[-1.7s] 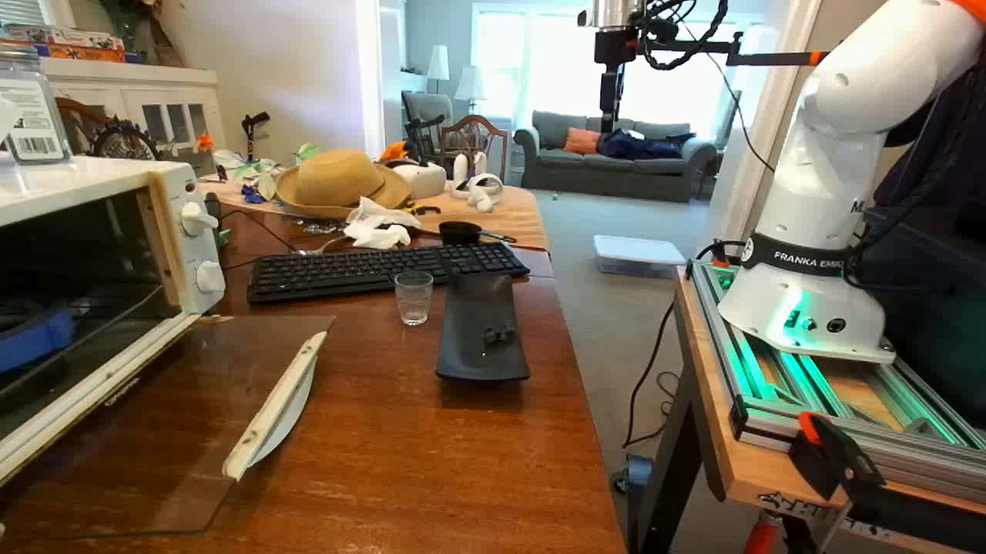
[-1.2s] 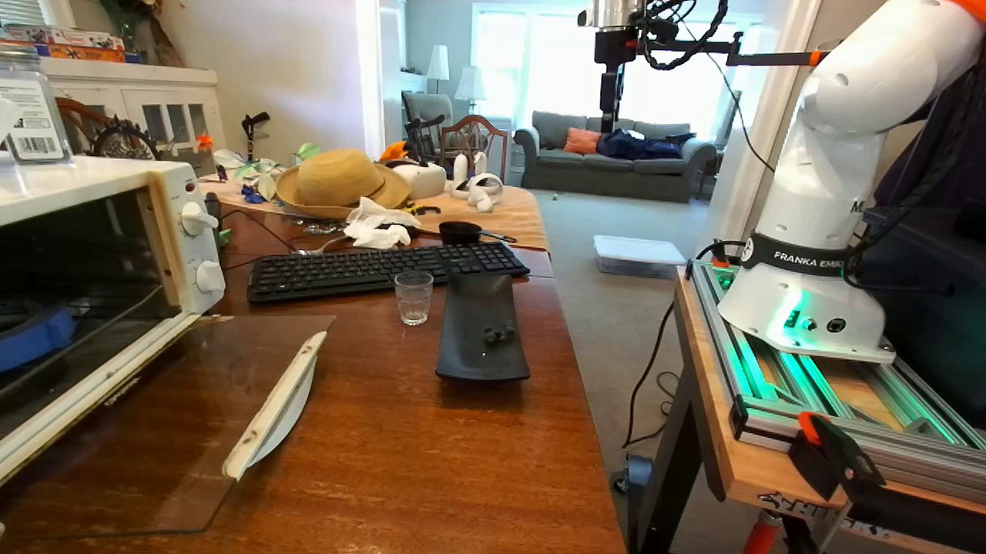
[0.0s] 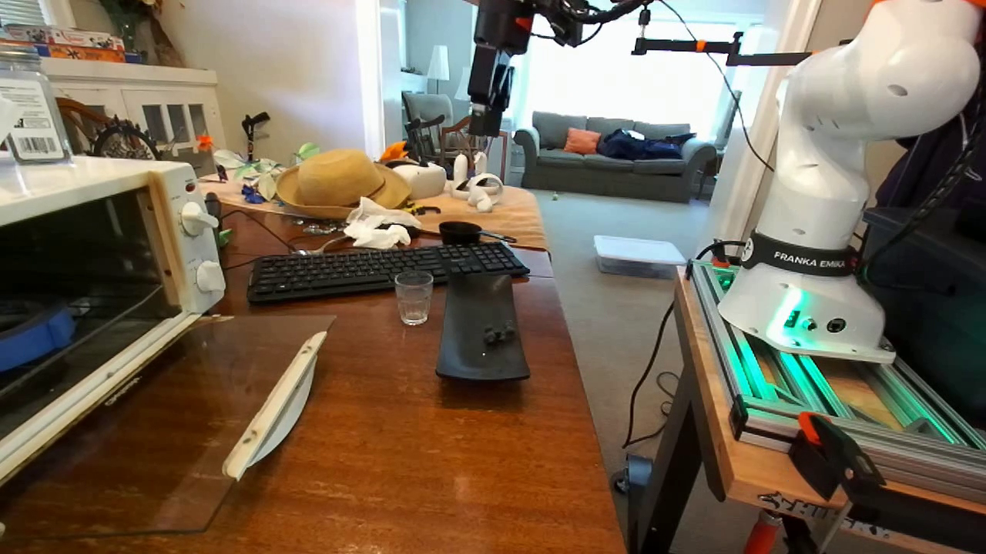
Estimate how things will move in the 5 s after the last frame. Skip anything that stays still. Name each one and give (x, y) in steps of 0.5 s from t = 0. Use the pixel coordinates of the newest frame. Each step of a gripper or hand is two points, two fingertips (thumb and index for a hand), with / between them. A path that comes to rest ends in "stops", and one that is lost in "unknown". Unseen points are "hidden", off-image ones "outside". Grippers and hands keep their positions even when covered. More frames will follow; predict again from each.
gripper: (490, 137)/(477, 137) (456, 139)/(447, 140) (426, 154)/(404, 148) (344, 220)/(306, 214) (291, 267)/(244, 271) (291, 266)/(248, 271) (324, 308)/(320, 333) (265, 297)/(266, 336) (239, 296)/(230, 335) (204, 281)/(171, 321) (197, 314)/(153, 360)

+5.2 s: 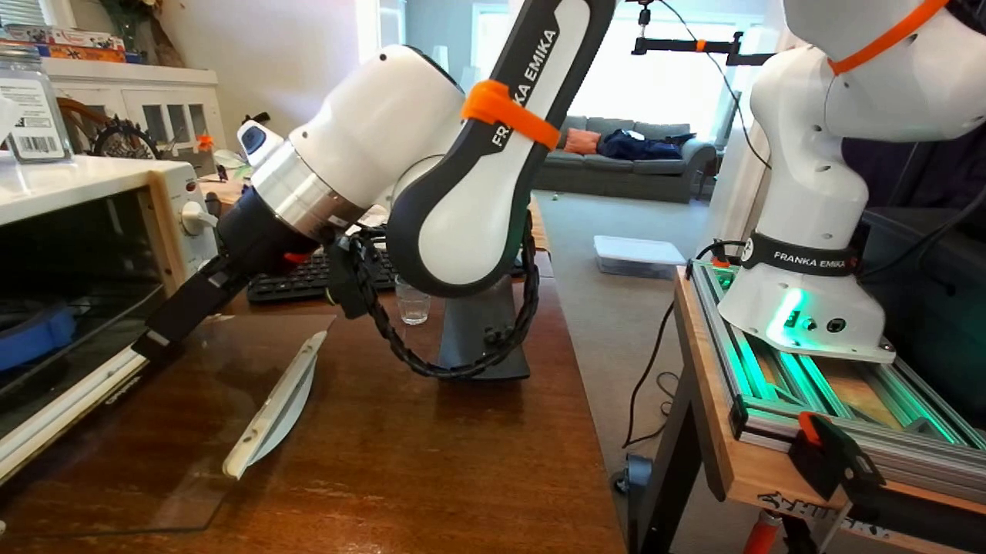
gripper: (195, 310)/(146, 355) (181, 269)/(129, 305) (170, 280)/(124, 314) (163, 283)/(117, 322) (123, 274)/(64, 318) (128, 269)/(61, 310) (118, 277)/(40, 315) (96, 285)/(5, 320) (101, 293)/outside (109, 307)/(4, 345) (109, 315)/(18, 363)

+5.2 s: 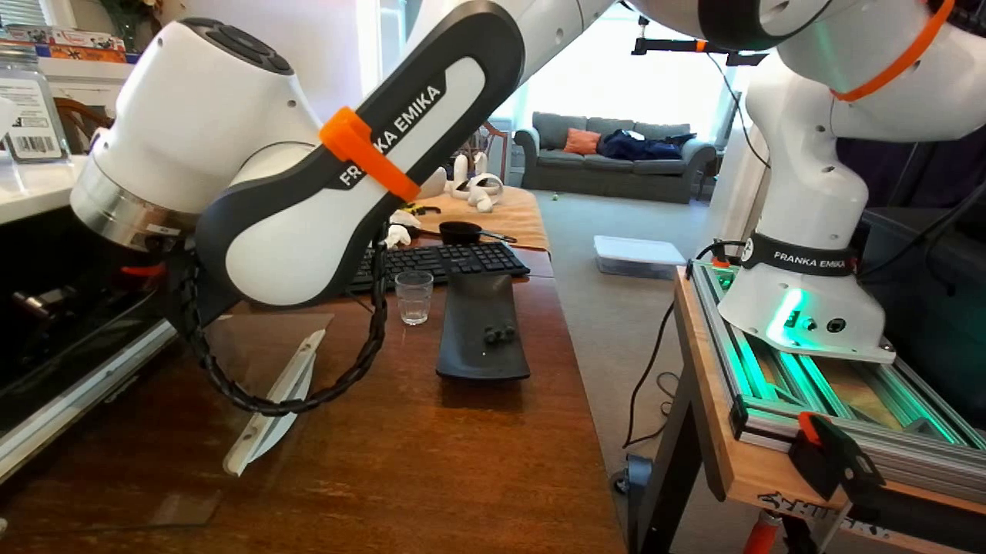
blue tape roll: hidden hidden hidden (11, 343) (35, 354) (52, 360) (50, 355) (55, 359) (53, 377) (52, 396) (86, 389)
wire oven rack: (5, 356) (3, 357) (2, 357) (22, 369) (50, 384) (65, 392) (63, 388) (68, 391) (64, 411) (60, 434) (95, 428)
white toaster oven: (82, 306) (78, 307) (77, 308) (81, 311) (92, 323) (100, 332) (101, 331) (103, 333) (98, 343) (91, 354) (97, 354)
glass jar with label: (23, 103) (21, 103) (20, 103) (20, 104) (29, 106) (36, 108) (39, 108) (44, 108) (35, 109) (24, 111) (33, 113)
gripper: (108, 320)/(22, 369) (84, 332)/(20, 368) (88, 334)/(25, 370) (123, 342)/(69, 379) (169, 363)/(124, 398) (191, 359)/(146, 389) (186, 337)/(141, 365) (193, 341)/(151, 368) (197, 366)/(155, 397) (197, 388)/(154, 424) (233, 378)/(191, 411)

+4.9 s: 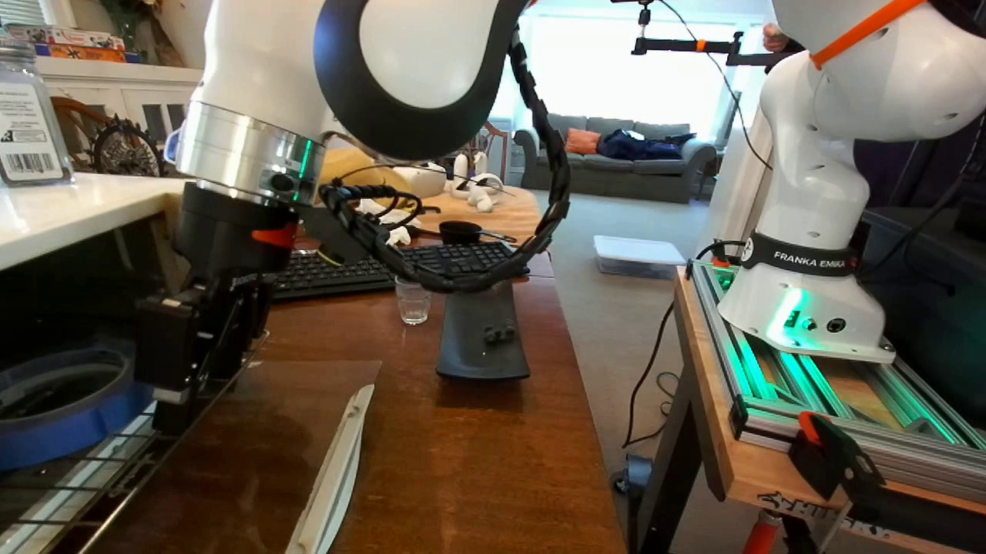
blue tape roll: (62, 405) (147, 348) (149, 345) (149, 345) (149, 345) (149, 345) (149, 345) (149, 345) (149, 345) (156, 344) (184, 345)
wire oven rack: (69, 446) (159, 383) (163, 379) (163, 379) (163, 379) (163, 379) (163, 379) (163, 379) (163, 379) (170, 382) (194, 384)
white toaster oven: (91, 360) (114, 338) stops
glass jar with label: (22, 114) (60, 109) stops
human hand: (776, 25)/(775, 34) (752, 19)/(758, 27) (776, 25)/(783, 32) (791, 26)/(794, 34) (805, 27)/(806, 36) outside outside outside outside outside outside
gripper: (219, 392)/(176, 428) (272, 311)/(236, 331) (292, 268)/(264, 282) (282, 317)/(267, 341) (278, 347)/(272, 381) (280, 323)/(265, 370) (300, 316)/(277, 376) (283, 319)/(258, 384) (264, 347)/(245, 399) (258, 355)/(244, 400) (287, 357)/(276, 402)

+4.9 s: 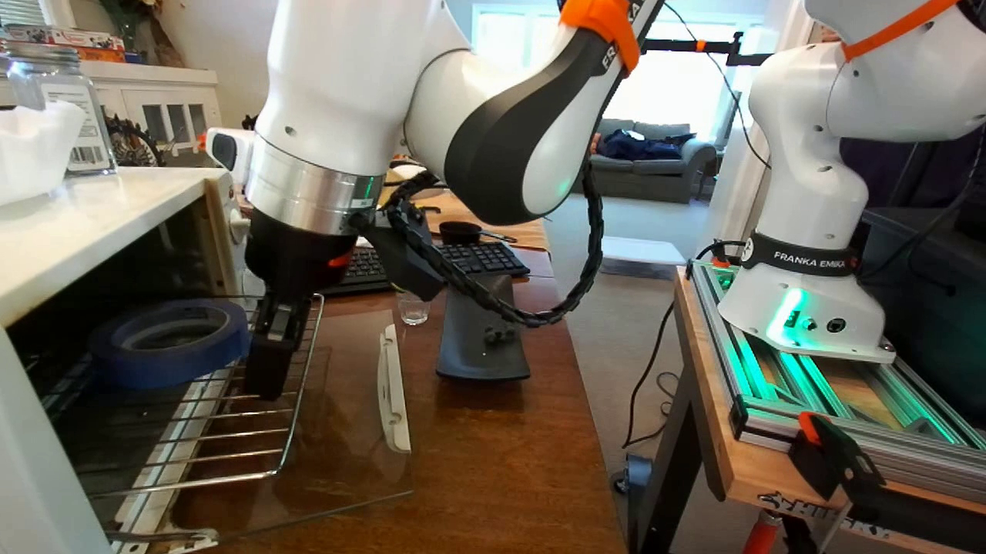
blue tape roll: (171, 343) (221, 351) (271, 359) (324, 355) (362, 320) (371, 295) (412, 280) (469, 272) (475, 249) (464, 229) (465, 223)
wire oven rack: (183, 382) (222, 390) (262, 398) (300, 395) (329, 365) (333, 343) (376, 321) (436, 308) (447, 281) (440, 257) (443, 247)
gripper: (274, 355)/(261, 400) (325, 365)/(317, 410) (363, 378)/(356, 423) (415, 374)/(406, 415) (432, 337)/(418, 373) (434, 324)/(415, 359) (467, 321)/(441, 351) (532, 320)/(509, 348) (537, 284)/(521, 307) (510, 255)/(490, 272) (506, 246)/(483, 259)

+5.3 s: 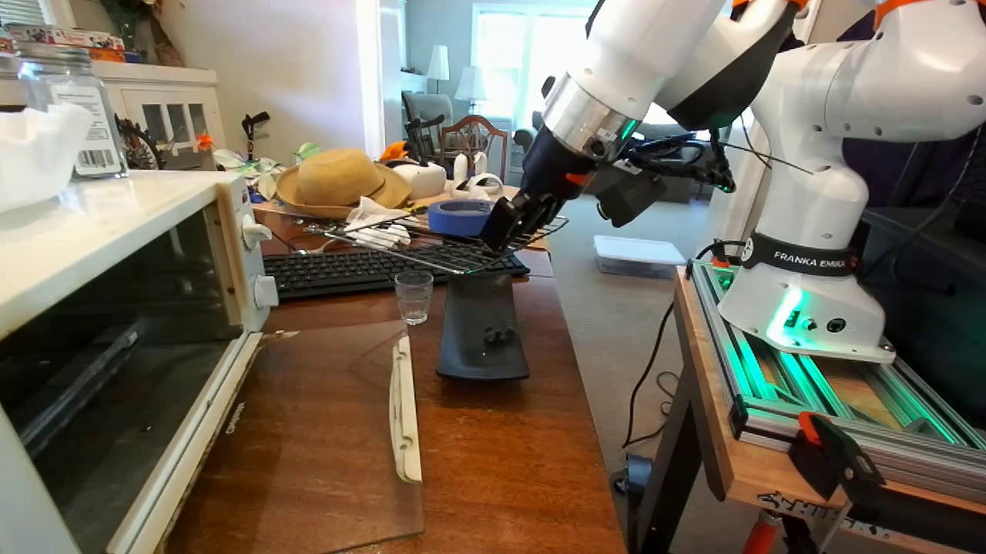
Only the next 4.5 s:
blue tape roll: (465, 218) (455, 223) (447, 227) (450, 221) (453, 215) (441, 225) (436, 230) (475, 209) hidden (484, 214)
wire oven rack: (445, 240) (435, 247) (427, 251) (432, 242) (436, 232) (423, 242) (418, 247) (465, 222) (479, 211) (471, 219)
human hand: outside outside (776, 32)/(784, 40) outside outside outside outside (782, 53)/(789, 61) (773, 64)/(781, 72) (778, 68)/(783, 75)
gripper: (510, 249)/(486, 263) (512, 254)/(487, 270) (484, 261)/(456, 276) (496, 255)/(465, 264) (487, 254)/(457, 261) (451, 273)/(420, 284) (464, 269)/(432, 275) (499, 243)/(466, 241) (507, 228)/(477, 228) (497, 235)/(467, 236)

